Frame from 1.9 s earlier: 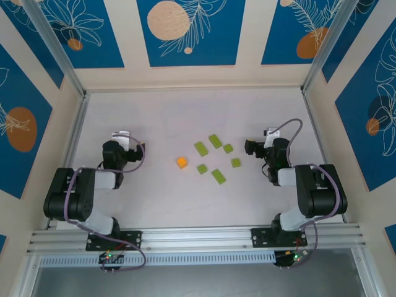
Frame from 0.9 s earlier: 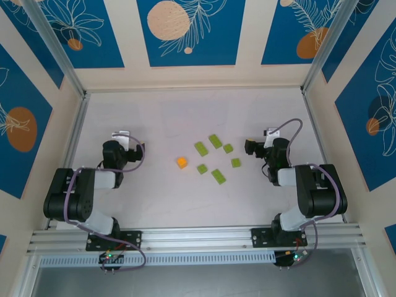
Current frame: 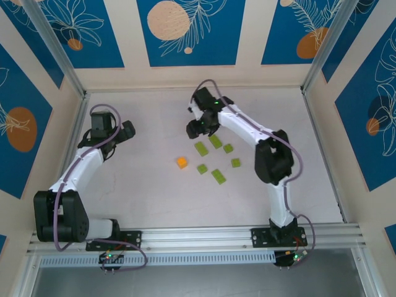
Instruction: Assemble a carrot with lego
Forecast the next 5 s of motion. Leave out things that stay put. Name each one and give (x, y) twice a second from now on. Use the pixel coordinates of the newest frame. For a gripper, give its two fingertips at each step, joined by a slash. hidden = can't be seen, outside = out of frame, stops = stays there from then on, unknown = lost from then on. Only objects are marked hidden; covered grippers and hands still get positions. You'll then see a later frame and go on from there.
long green lego brick: (201, 148) (201, 148) (201, 148) (201, 148) (201, 148) (201, 149) (201, 149) (201, 149) (190, 156) (183, 158) (183, 160)
robot's right gripper: (193, 134)/(205, 129) (194, 145)/(206, 140) (194, 149)/(206, 145) (196, 153)/(206, 148) (197, 153)/(205, 150) (196, 150)/(204, 146) (197, 151)/(204, 148) (198, 151)/(203, 149) (188, 156)/(194, 153) (180, 159)/(186, 157) (180, 161)/(186, 159)

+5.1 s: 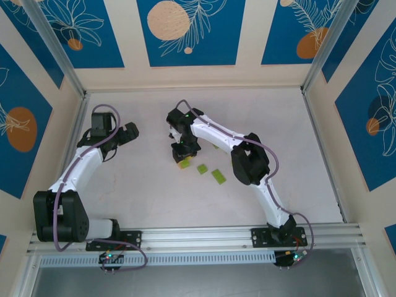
robot's right gripper: (180, 162)/(186, 159) (179, 161)/(185, 159) (179, 161)/(185, 158) (179, 162)/(185, 159) (178, 161)/(184, 158) (179, 162)/(184, 159) (179, 163)/(185, 160) (181, 161)/(187, 158) (183, 162)/(190, 158) (183, 165)/(195, 159) (194, 142)/(208, 136)

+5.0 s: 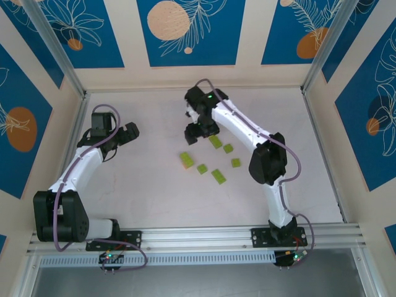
long green lego brick: (215, 141) (215, 141) (215, 141) (215, 141) (215, 141) (216, 141) (215, 141) (191, 150) (188, 154) stops
robot's right gripper: (193, 142)/(207, 136) (211, 139)/(224, 135) (211, 140)/(222, 136) (212, 141)/(222, 137) (212, 143)/(222, 139) (213, 143)/(221, 140) (212, 143)/(219, 141) (187, 153)/(195, 150) (185, 156)/(192, 153) stops

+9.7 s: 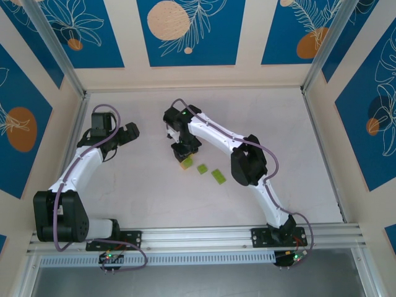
robot's right gripper: (183, 161)/(188, 157) (183, 161)/(188, 158) (184, 162)/(188, 159) (184, 161)/(188, 157) (184, 155)/(189, 152) (185, 158)/(190, 154) (182, 159)/(194, 152) (204, 155)/(218, 149) (208, 162)/(220, 157) (197, 171)/(208, 166) (199, 173)/(209, 169)

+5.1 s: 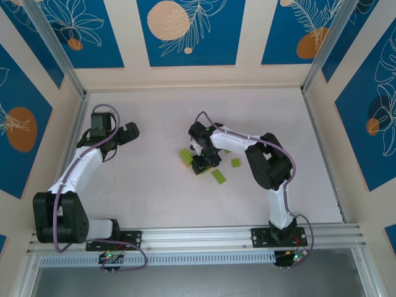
small square green lego brick: (202, 169) hidden hidden (190, 151) (188, 153) (187, 153) (186, 153) stops
robot's right gripper: (199, 173)/(208, 169) (204, 171)/(211, 168) (201, 156)/(208, 153) (189, 155)/(195, 151) (188, 157)/(194, 153) (186, 157)/(192, 153) (186, 158)/(192, 154) (186, 159)/(191, 154) (186, 160)/(192, 155) (181, 160)/(190, 152) (194, 154)/(207, 145)

